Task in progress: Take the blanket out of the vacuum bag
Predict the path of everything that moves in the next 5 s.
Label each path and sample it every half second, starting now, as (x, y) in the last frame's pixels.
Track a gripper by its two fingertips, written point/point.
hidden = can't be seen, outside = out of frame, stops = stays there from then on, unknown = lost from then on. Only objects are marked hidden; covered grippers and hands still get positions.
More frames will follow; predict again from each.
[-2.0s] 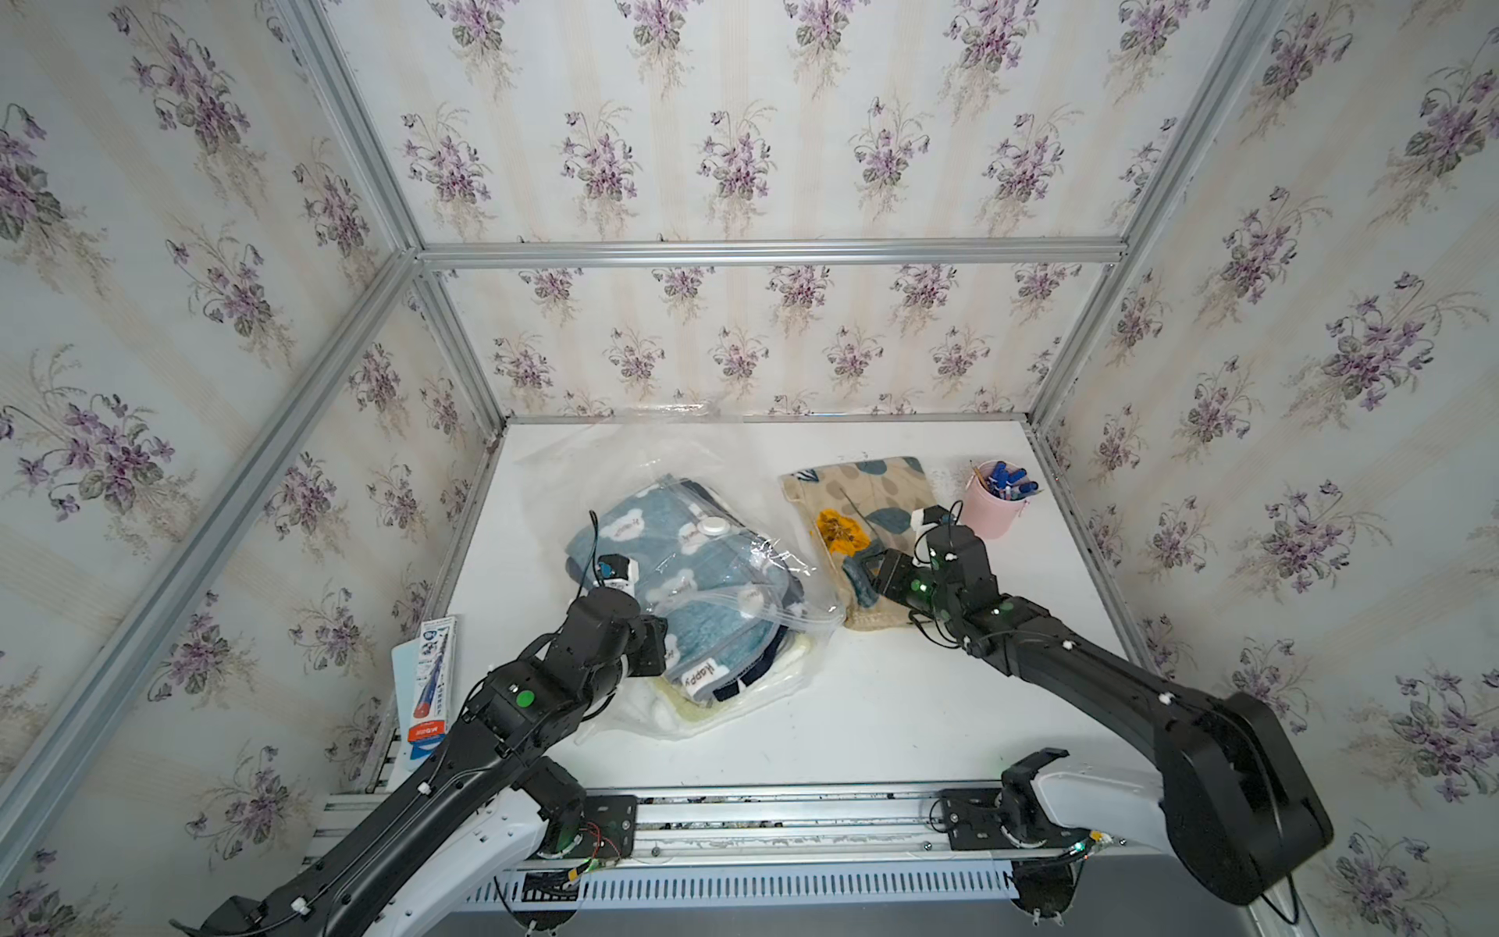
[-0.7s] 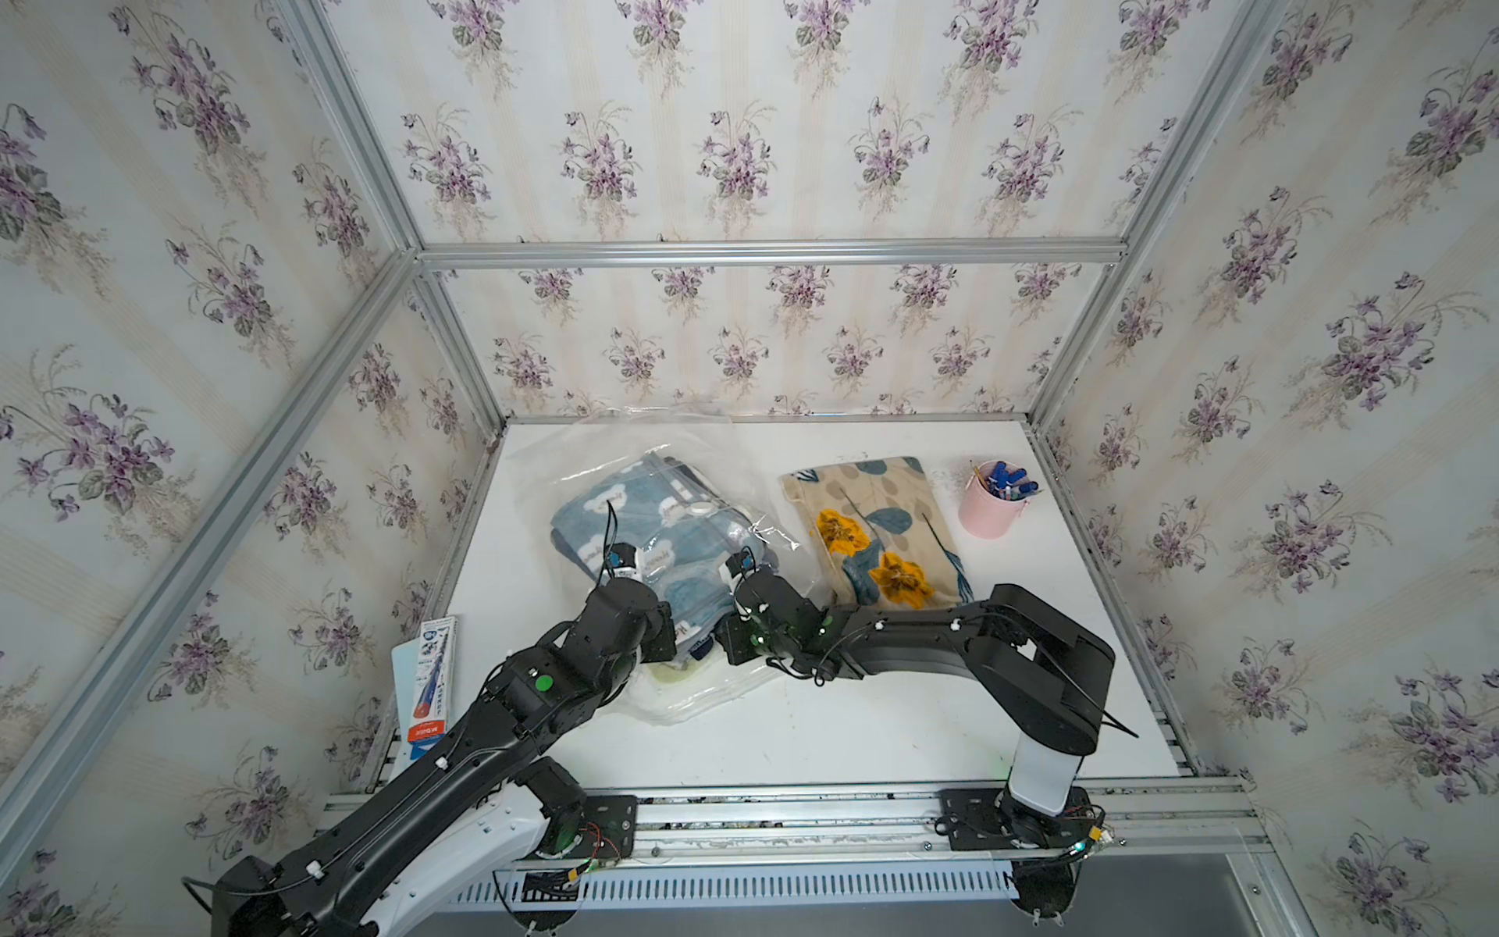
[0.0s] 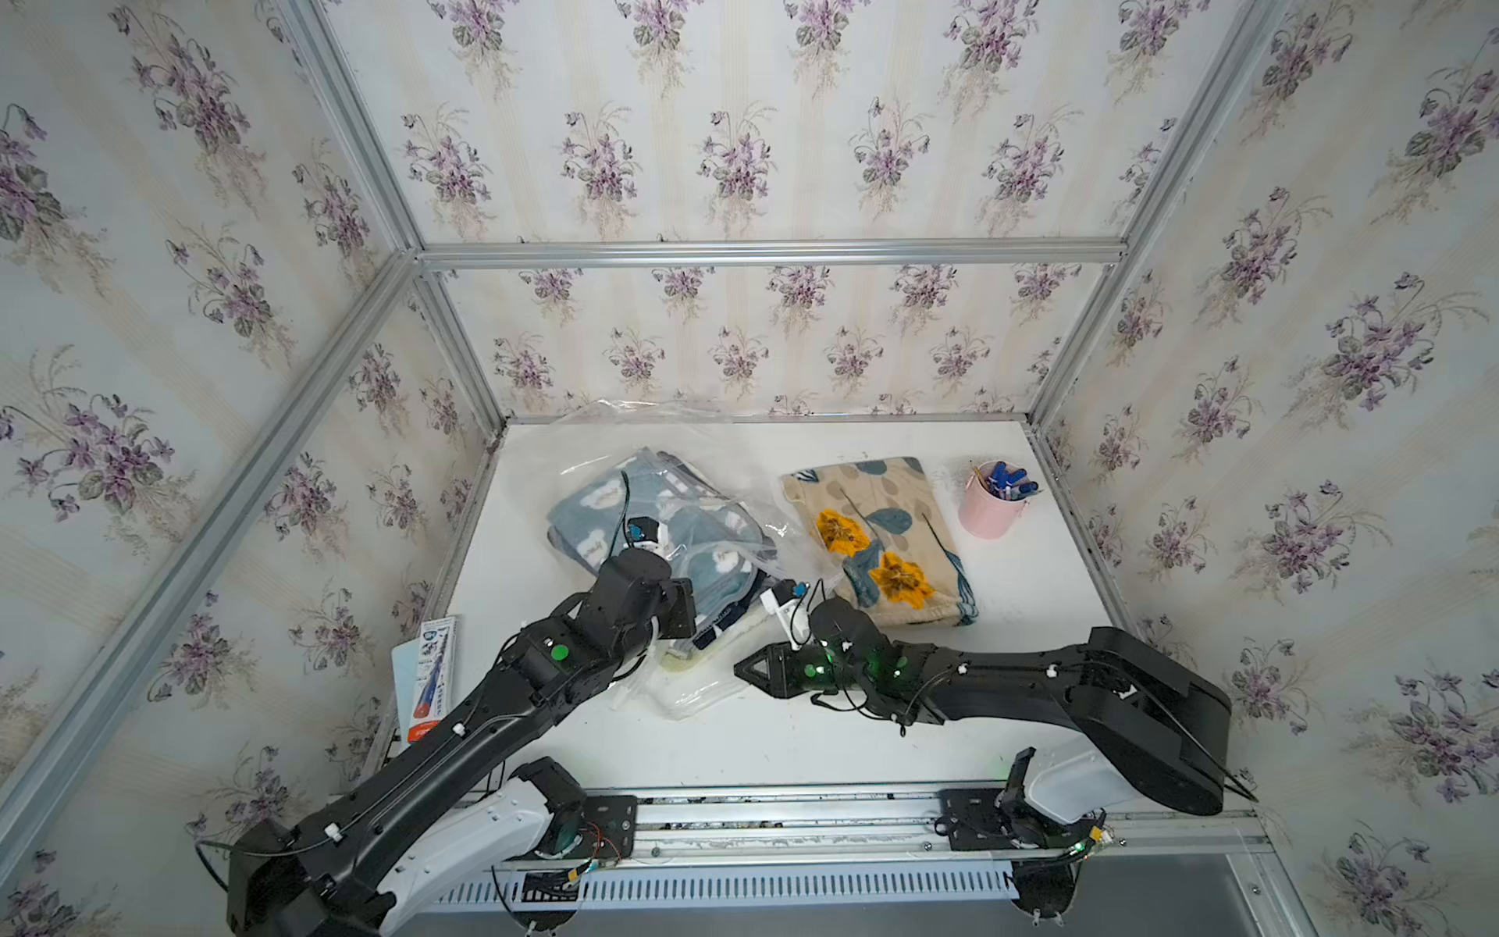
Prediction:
robot's right gripper: (736, 670)/(744, 668) (700, 683)/(708, 682) (707, 616)/(718, 626) (709, 608)/(718, 619) (707, 607)/(716, 618) (687, 585)/(694, 592) (695, 597)/(706, 607) (681, 580)/(692, 590) (692, 598)/(705, 609) (675, 573)/(687, 583) (667, 569)/(680, 580)

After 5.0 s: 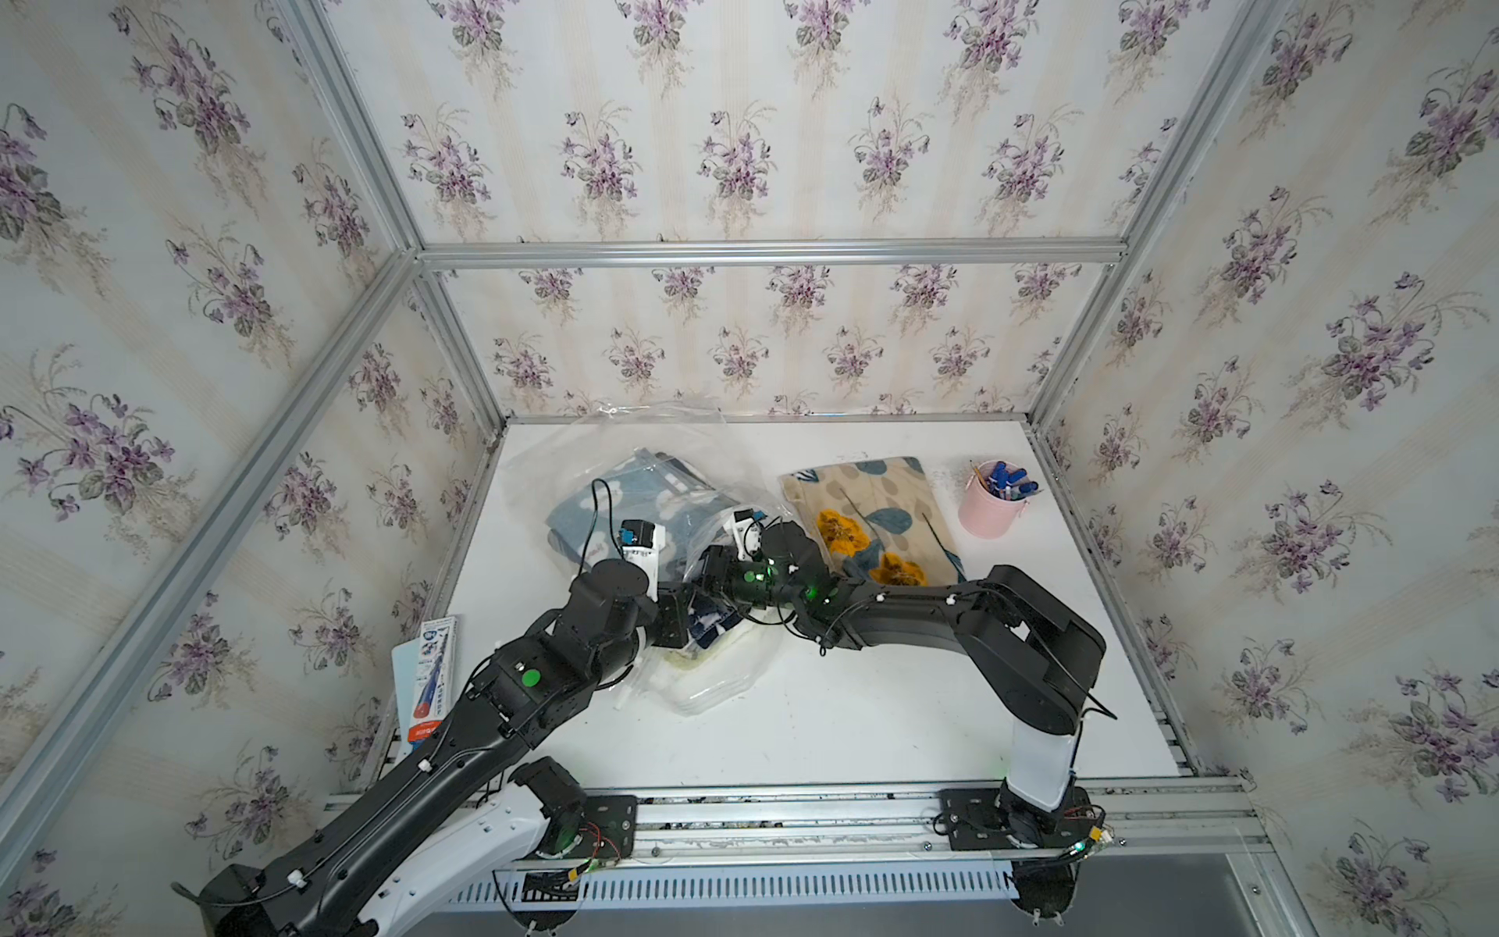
robot's right gripper: (667, 569)/(680, 580) (663, 555)/(675, 567) (671, 566)/(685, 579) (678, 570)/(696, 584) (667, 560)/(685, 575) (671, 563)/(673, 564) (662, 551)/(663, 552) (682, 574)/(697, 587) (680, 568)/(697, 583) (662, 549)/(669, 555) (677, 572)/(678, 573)

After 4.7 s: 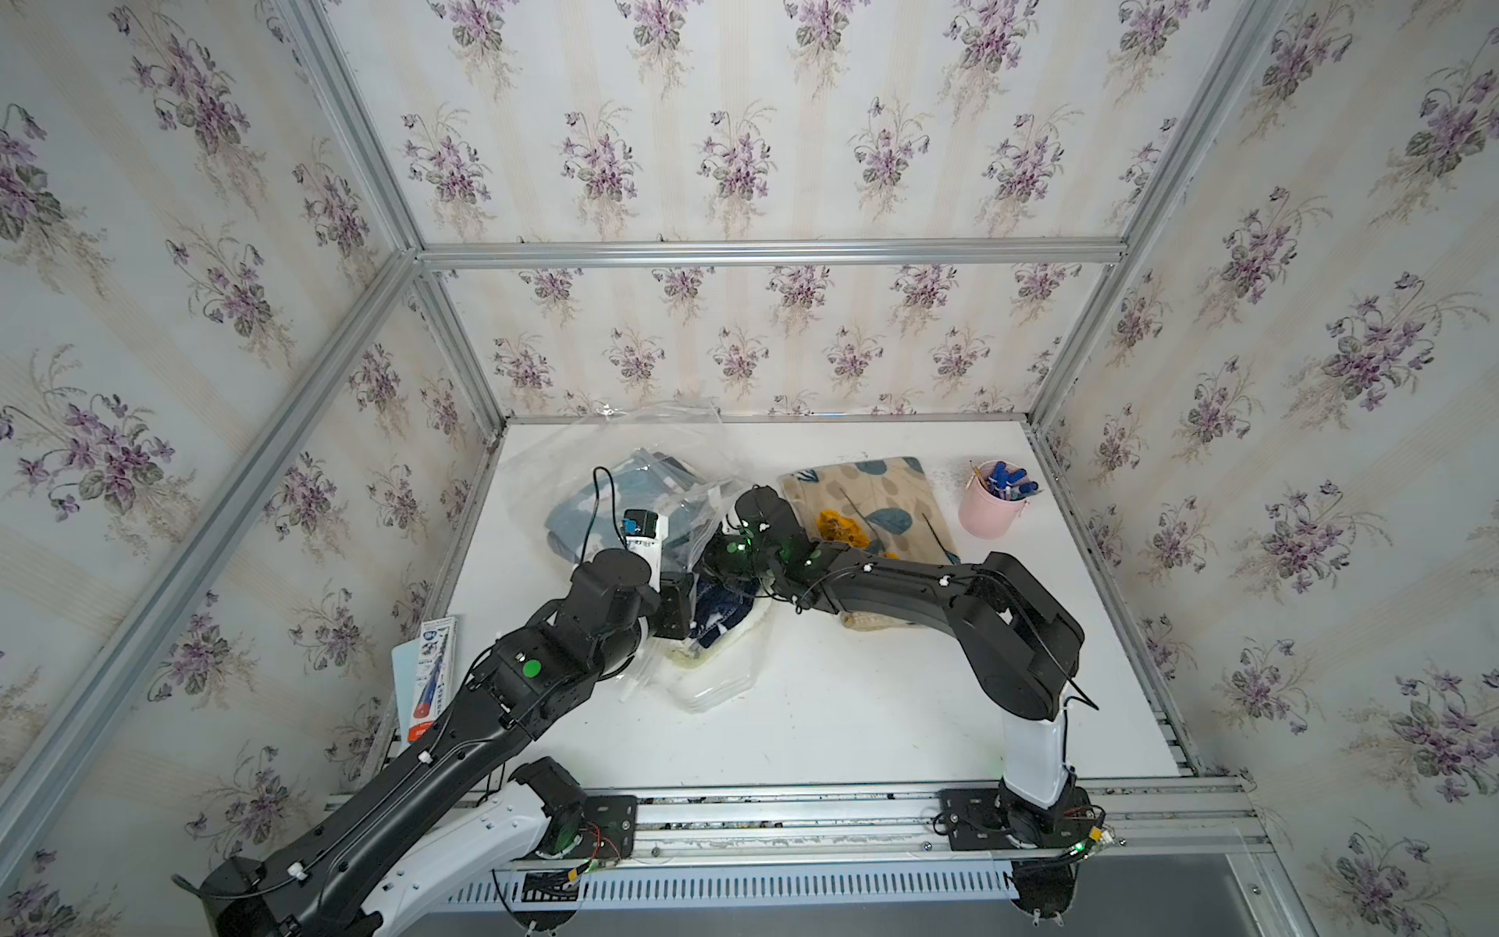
light blue cloud-patterned blanket: (642, 518) (661, 534) (695, 559) (740, 582) (794, 536) (869, 469) (893, 449) (875, 499) (866, 534) stops
robot's left gripper: (690, 578)/(694, 578) (693, 581)/(694, 582) (689, 584)/(690, 584) (678, 583)/(679, 583) (679, 580)/(680, 580) (673, 589)/(674, 589) (675, 588)/(676, 588) (682, 583)/(683, 583) (683, 587)/(684, 587) (670, 591)/(671, 591) (631, 582)/(632, 581)
robot's right gripper: (663, 550)/(669, 555) (688, 580)/(689, 581) (705, 592)/(705, 593) (747, 577)/(747, 577) (792, 491)/(792, 491) (900, 370)/(901, 370) (907, 415)/(908, 416) (892, 457)/(893, 459) (880, 564)/(880, 565) (889, 581)/(907, 604) (860, 515)/(871, 520)

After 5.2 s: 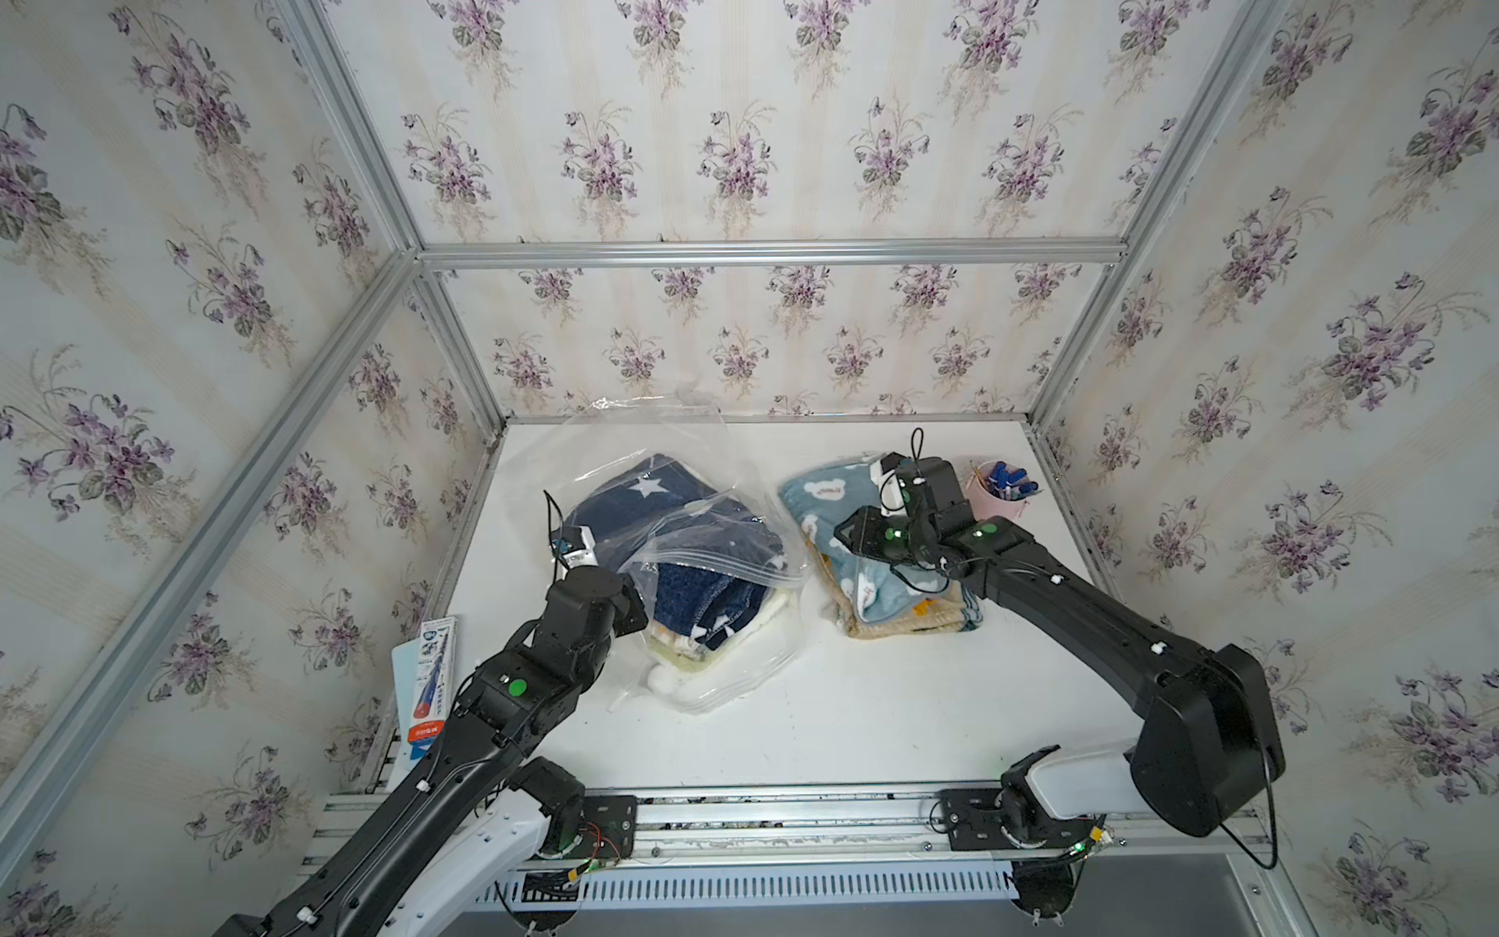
robot's right gripper: (837, 530)/(850, 533) (884, 586)/(894, 590) (842, 501)/(854, 504) (889, 591)/(903, 595) (828, 516)/(850, 518) (789, 509)/(819, 502) (815, 497)/(819, 496) (833, 466)/(835, 466) (832, 462)/(856, 464) (859, 479)/(881, 481) (863, 484)/(865, 485)

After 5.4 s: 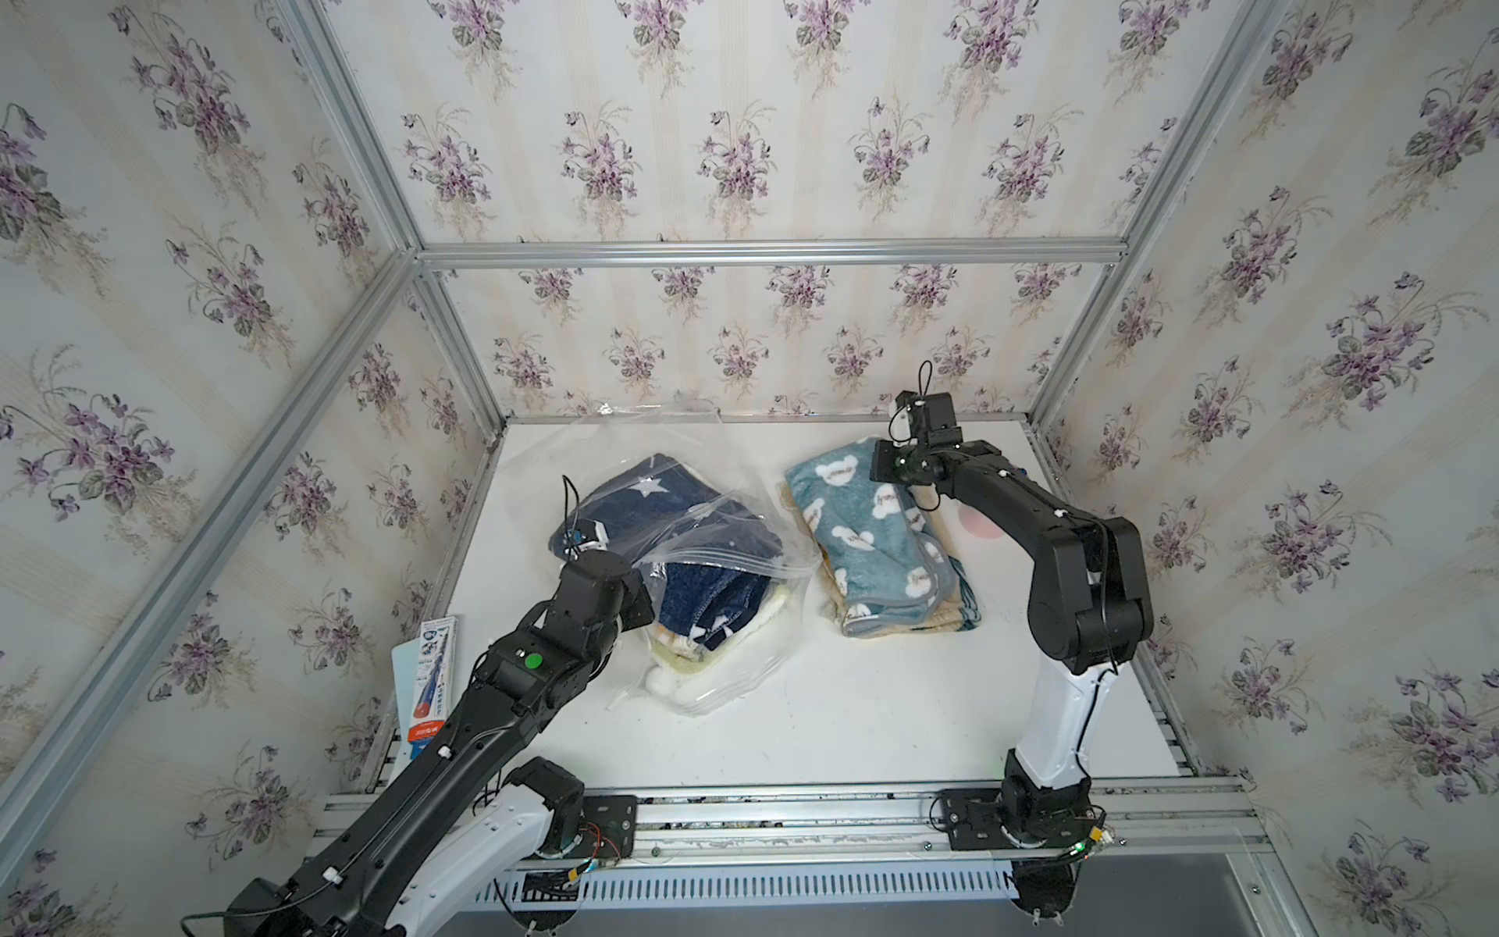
robot's right gripper: (876, 463)/(877, 464) (898, 463)/(899, 463) (894, 478)/(913, 480) (917, 538)/(945, 548) (917, 575)/(919, 576) (950, 557)/(950, 558) (947, 569)/(965, 579) (857, 564)/(868, 564) (856, 591)/(885, 585) (881, 581)/(889, 579) (864, 562)/(865, 562)

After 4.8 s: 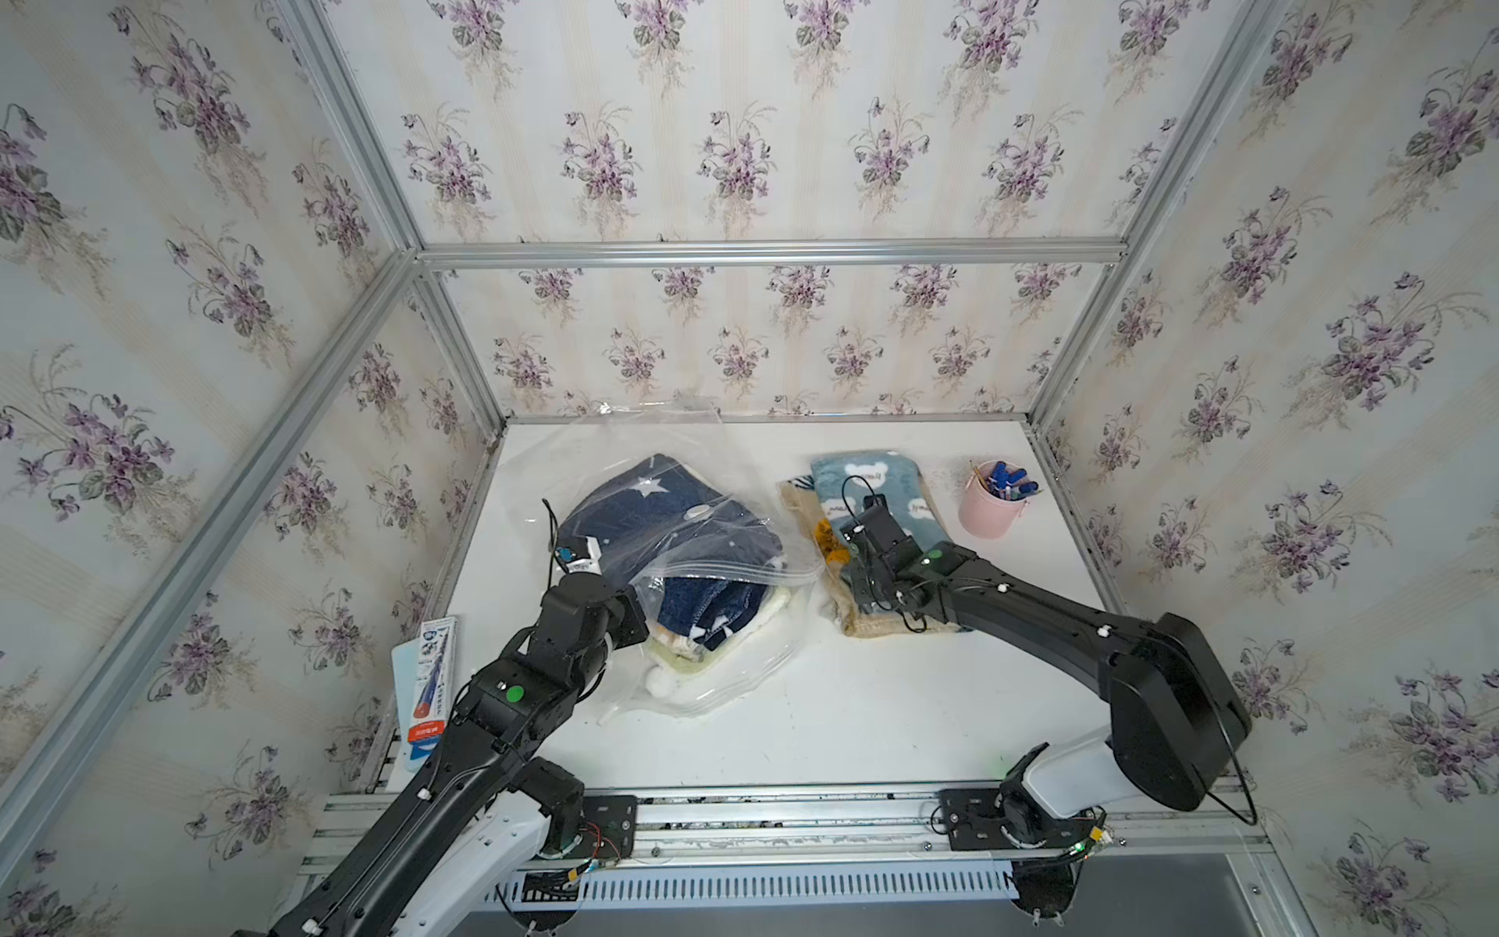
robot's left gripper: (631, 592)/(631, 591) (631, 591)/(633, 591) (633, 592)/(634, 592) (636, 595)/(637, 595) (649, 606)/(650, 605) (671, 595)/(672, 595) (672, 598)/(673, 598) (672, 605)/(713, 612) (688, 602)/(736, 623) (703, 596)/(706, 597) (700, 599)/(701, 600)
robot's right gripper: (876, 570)/(877, 570) (859, 567)/(860, 567) (849, 605)/(866, 607) (828, 584)/(829, 584) (731, 713)/(732, 713) (711, 694)/(711, 694) (716, 623)/(717, 623) (728, 596)/(730, 597) (735, 586)/(743, 597) (749, 593)/(759, 607) (749, 600)/(760, 615)

